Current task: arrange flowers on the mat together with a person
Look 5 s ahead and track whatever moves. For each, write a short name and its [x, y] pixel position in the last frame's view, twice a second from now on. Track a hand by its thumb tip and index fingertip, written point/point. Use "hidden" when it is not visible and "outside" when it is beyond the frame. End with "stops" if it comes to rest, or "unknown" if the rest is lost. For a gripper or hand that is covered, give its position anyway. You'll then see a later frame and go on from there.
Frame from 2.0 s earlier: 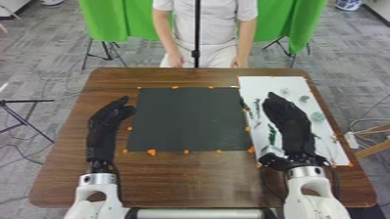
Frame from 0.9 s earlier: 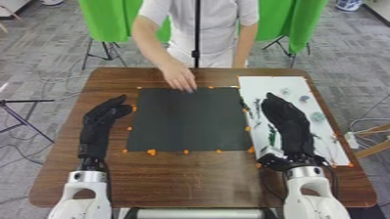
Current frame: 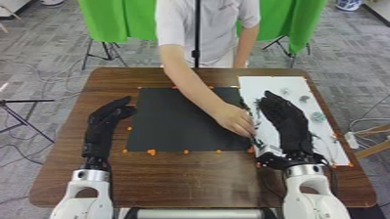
green leafy sprig: [258, 140] [157, 124] [156, 130] stops
branched sprig with yellowish buds: [317, 147] [317, 147] [317, 147] [317, 147] [317, 147] [317, 147] [317, 147] [317, 147] [313, 143] [294, 115] [229, 108]
left robot hand: [136, 109]/[130, 97] [138, 110]/[132, 98] [138, 110]/[132, 98] [138, 110]/[132, 98] [137, 111]/[131, 98] [136, 112]/[131, 99] [136, 113]/[131, 100] [136, 113]/[131, 100] [136, 113]/[132, 101] [136, 114]/[132, 102] [136, 117]/[132, 106]
right robot hand: [259, 103]/[266, 92] [257, 102]/[264, 92] [257, 102]/[264, 92] [259, 101]/[266, 91] [274, 98]/[279, 87] [311, 109]/[317, 95] [317, 131]/[331, 120] [318, 144]/[334, 138] [313, 142]/[325, 139] [294, 113]/[307, 110] [232, 105]/[243, 102]
human hand on the left: [250, 126]/[255, 134] [161, 109]/[158, 117] [159, 111]/[157, 118] [161, 89]/[157, 96] [173, 64]/[170, 70] [174, 69]/[170, 74] stops

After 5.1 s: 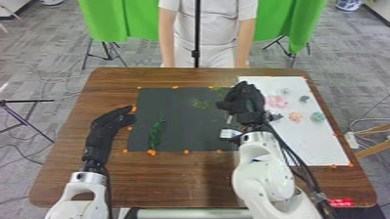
branched sprig with yellowish buds: [213, 107] [190, 118] [183, 124] [180, 128] [179, 132] [180, 133] stops
dark green forked sprig: hidden [252, 111] [252, 111] [252, 111] [252, 111] [252, 111] [252, 111] [252, 111] [252, 111] [248, 112] [244, 113]
left robot hand: [135, 118]/[132, 106] [133, 120]/[130, 108] [134, 120]/[131, 109] [136, 120]/[132, 108] [138, 120]/[133, 108] [138, 120]/[133, 108] [136, 121]/[132, 109] [136, 119]/[131, 106] [132, 117]/[124, 102] [131, 117]/[122, 103] [129, 117]/[121, 103]
right robot hand: [217, 105]/[228, 101] [192, 116]/[203, 113] [184, 122]/[194, 118] [179, 126]/[190, 122] [175, 127]/[187, 121] [201, 110]/[208, 100] [247, 83]/[245, 69] [266, 127]/[279, 106] [269, 123]/[279, 105] [270, 121]/[280, 106] [272, 119]/[281, 106]
human hand on the left: [174, 69]/[171, 74] [174, 69]/[171, 74] [174, 69]/[171, 74] [174, 69]/[171, 74] [174, 69]/[171, 74] [174, 69]/[171, 74] [174, 69]/[171, 74] [175, 69]/[171, 74] [169, 50]/[166, 59] [204, 75]/[204, 83] [239, 99]/[241, 107]

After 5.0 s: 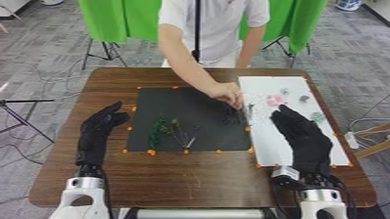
dark green forked sprig: [244, 113] [218, 134] stops
left robot hand: [129, 117]/[121, 103] [129, 117]/[121, 103] [130, 117]/[121, 104] [129, 117]/[121, 104] [129, 117]/[122, 104] [129, 117]/[122, 104] [129, 117]/[122, 104] [129, 117]/[121, 103] [130, 116]/[121, 103] [115, 119]/[106, 107] [97, 123]/[86, 111]
right robot hand: [272, 119]/[281, 106] [272, 119]/[281, 106] [272, 119]/[281, 106] [271, 118]/[280, 106] [273, 114]/[276, 101] [278, 110]/[280, 98] [275, 114]/[281, 103] [270, 118]/[276, 110] [267, 119]/[271, 116] [228, 108]/[230, 104] [181, 94]/[180, 88]
human hand on the left: [239, 99]/[241, 107] [215, 121]/[213, 128] [214, 102]/[204, 109] [180, 68]/[174, 74] [173, 66]/[169, 71] stops

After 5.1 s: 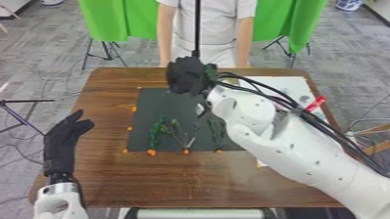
left robot hand: [93, 124]/[82, 111] [99, 125]/[86, 111] [108, 121]/[91, 105] [108, 122]/[94, 107] [108, 122]/[96, 109] [111, 122]/[101, 109] [125, 116]/[117, 102] [131, 112]/[124, 99] [130, 113]/[123, 100] stops
right robot hand: [171, 91]/[170, 85] [126, 113]/[121, 105] [134, 129]/[130, 123] [157, 94]/[152, 84] [180, 59]/[174, 44] [208, 41]/[205, 23] [261, 94]/[272, 75] [281, 113]/[299, 95] [282, 112]/[300, 94] stops
human hand on the left: [173, 66]/[169, 72] [173, 66]/[169, 72] [173, 66]/[169, 72] [173, 66]/[169, 72] [173, 66]/[169, 72] [173, 66]/[169, 72] [173, 66]/[169, 71] [171, 61]/[167, 68] [204, 73]/[201, 82] [266, 94]/[264, 103] [283, 99]/[283, 107]

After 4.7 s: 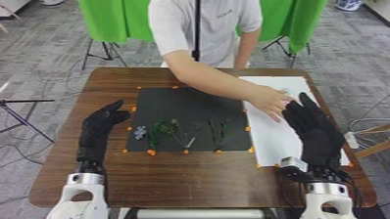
peach flower: hidden [276, 102] [181, 99] [161, 107] stops
left robot hand: [130, 114]/[122, 101] [129, 115]/[121, 102] [128, 115]/[120, 102] [127, 114]/[120, 102] [126, 115]/[118, 102] [126, 115]/[118, 102] [125, 115]/[117, 102] [124, 115]/[117, 102] [124, 115]/[116, 102] [124, 116]/[116, 103] [117, 118]/[108, 104]
right robot hand: [283, 113]/[302, 94] [283, 112]/[302, 94] [283, 112]/[302, 94] [283, 112]/[302, 94] [282, 112]/[301, 94] [287, 110]/[302, 94] [309, 95]/[319, 75] [320, 100]/[330, 88] [315, 111]/[326, 102] [310, 118]/[317, 112] [294, 100]/[299, 96]
human hand on the left: [292, 100]/[291, 111] [276, 98]/[277, 105] [179, 94]/[179, 100] [160, 102]/[158, 108] [165, 61]/[163, 69] [172, 62]/[169, 68] [175, 66]/[171, 72] stops

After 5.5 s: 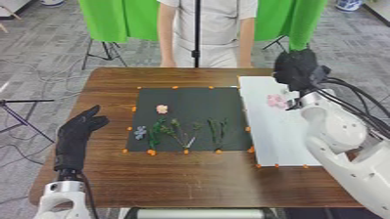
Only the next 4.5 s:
left robot hand: [108, 120]/[99, 106] [111, 122]/[103, 109] [113, 123]/[108, 113] [116, 123]/[111, 111] [118, 122]/[112, 109] [118, 121]/[111, 107] [119, 120]/[111, 106] [117, 119]/[111, 106] [119, 117]/[113, 105] [121, 114]/[115, 103]
right robot hand: [275, 76]/[277, 72] [214, 89]/[217, 90] [152, 101]/[156, 107] [155, 110]/[161, 118] [155, 111]/[163, 121] [156, 112]/[165, 123] [157, 114]/[166, 125] [160, 106]/[168, 111] [246, 88]/[259, 81] [304, 88]/[321, 72]

